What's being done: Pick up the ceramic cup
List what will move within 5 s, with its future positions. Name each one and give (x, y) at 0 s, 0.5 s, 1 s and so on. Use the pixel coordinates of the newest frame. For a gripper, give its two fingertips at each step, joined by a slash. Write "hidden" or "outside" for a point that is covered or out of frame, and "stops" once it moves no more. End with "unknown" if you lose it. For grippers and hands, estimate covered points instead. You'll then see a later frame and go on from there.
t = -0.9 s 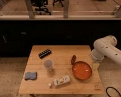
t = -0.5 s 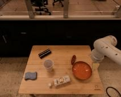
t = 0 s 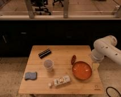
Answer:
robot's right gripper: (93, 69)/(89, 56) (93, 69)/(89, 56) (90, 68)/(85, 54) (86, 66)/(80, 53) (80, 64)/(73, 51) (73, 63)/(65, 51) (70, 63)/(62, 51) (66, 62)/(56, 51) (61, 62)/(51, 51) (58, 62)/(48, 52) (57, 62)/(46, 53)

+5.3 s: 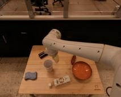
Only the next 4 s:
translucent white cup: (49, 66) (49, 66) (49, 66) (49, 66) (49, 65) (49, 65) (49, 64) (50, 61) (50, 58)
robot's right gripper: (56, 62)/(45, 53) (55, 63)/(44, 55) (55, 64)/(44, 57) (56, 66)/(45, 60) (56, 67)/(45, 61) (55, 66)/(46, 62) (52, 64)/(49, 62) (52, 59)/(51, 59) (53, 57)/(52, 57)

